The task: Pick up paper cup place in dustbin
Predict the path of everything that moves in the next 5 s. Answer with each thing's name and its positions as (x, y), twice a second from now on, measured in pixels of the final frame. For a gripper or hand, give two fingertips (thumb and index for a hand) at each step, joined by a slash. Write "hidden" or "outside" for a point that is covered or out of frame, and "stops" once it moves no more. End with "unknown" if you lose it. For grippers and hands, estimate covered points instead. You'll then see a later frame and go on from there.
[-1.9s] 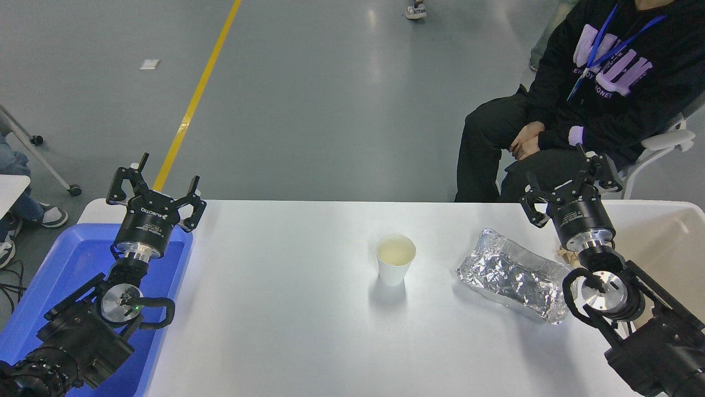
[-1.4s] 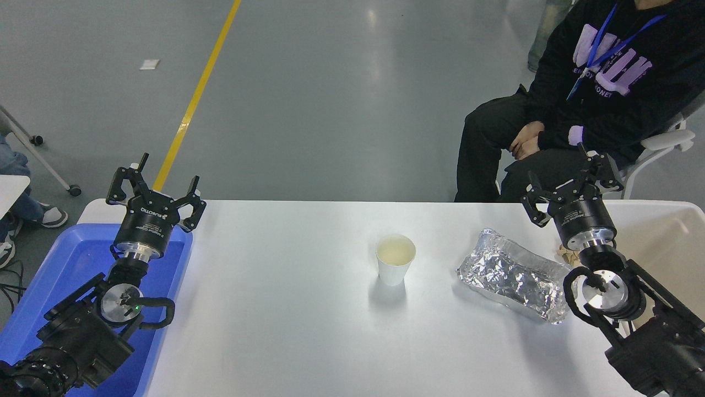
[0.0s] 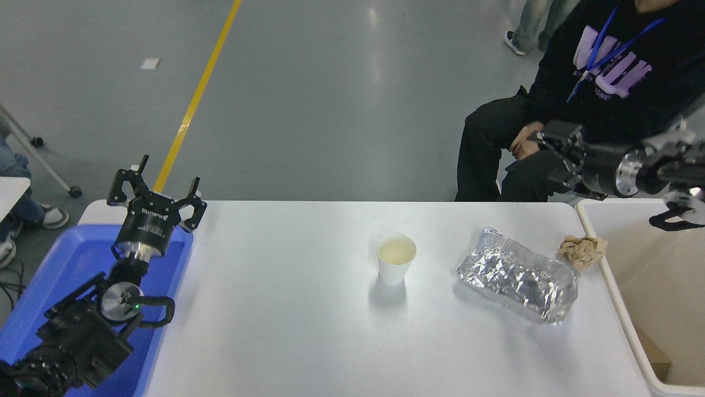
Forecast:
robot's right gripper: (530, 139)/(551, 173) (506, 159)/(555, 173) (492, 187)/(550, 183) (486, 171)/(545, 170) (448, 222)/(500, 216) (421, 238)/(465, 228) (396, 246)/(435, 234) (397, 245)/(434, 239) (405, 253)/(429, 251) (414, 258)/(414, 258) (411, 261)/(411, 261)

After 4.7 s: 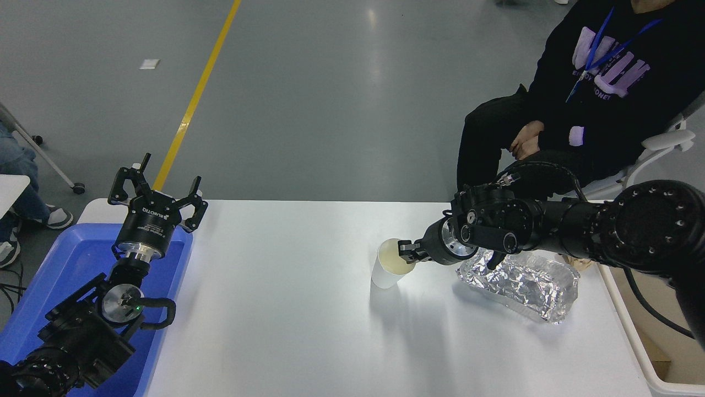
white paper cup: (392, 264) (397, 267) (432, 195) (467, 130) (552, 122) (657, 198) hidden (687, 280) (672, 302) hidden hidden
person's left hand (as seen in image): (522, 139)/(510, 149) (523, 139)/(511, 149) outside (522, 139)/(510, 149) (522, 139)/(510, 149) (522, 139)/(510, 149) (522, 138)/(510, 148) (522, 139)/(510, 149) (522, 139)/(510, 149) (529, 137)/(526, 149) (587, 101)/(586, 117)
person's right hand (as seen in image): (518, 146)/(515, 158) (519, 146)/(517, 158) outside (518, 146)/(515, 158) (518, 146)/(515, 158) (518, 146)/(515, 158) (518, 145)/(515, 157) (518, 145)/(515, 158) (518, 146)/(515, 158) (538, 91)/(531, 100) (585, 35)/(575, 38)
robot's right gripper: (413, 259)/(413, 259) (412, 264)/(412, 264) (455, 191)/(455, 191) (496, 106)/(496, 106) (584, 105)/(584, 105) outside outside outside (692, 287)/outside (692, 269)/outside (674, 248)/outside

